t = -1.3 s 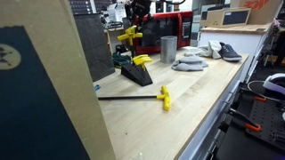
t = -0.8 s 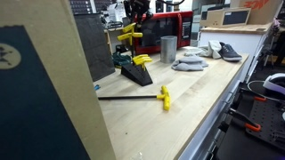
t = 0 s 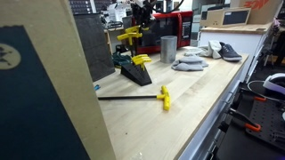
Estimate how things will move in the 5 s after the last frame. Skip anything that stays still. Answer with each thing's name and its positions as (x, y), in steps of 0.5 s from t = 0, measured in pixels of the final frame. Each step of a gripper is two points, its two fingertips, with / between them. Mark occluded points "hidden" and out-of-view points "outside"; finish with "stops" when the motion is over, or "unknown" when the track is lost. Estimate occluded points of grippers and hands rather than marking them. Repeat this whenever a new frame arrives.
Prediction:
gripper: (140, 32)/(137, 30) (140, 36)/(138, 34) (140, 37)/(138, 34) (139, 37)/(136, 35) (139, 38)/(136, 35) (140, 38)/(137, 35) (138, 33)/(133, 27) (135, 26)/(125, 13) (129, 31)/(123, 23) (127, 30)/(127, 29) (127, 32)/(127, 32)

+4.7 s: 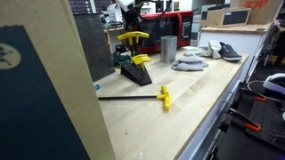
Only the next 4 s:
yellow T-handle hex key: (136, 45) (136, 45) (135, 46) (133, 49) stops
gripper: (127, 30)/(127, 30) (127, 31)/(127, 31) (125, 33)/(124, 33) (122, 40)/(122, 40) (117, 34)/(111, 29) (128, 51)/(105, 42) (143, 58)/(118, 55) (164, 41)/(147, 44) (177, 29)/(167, 34)

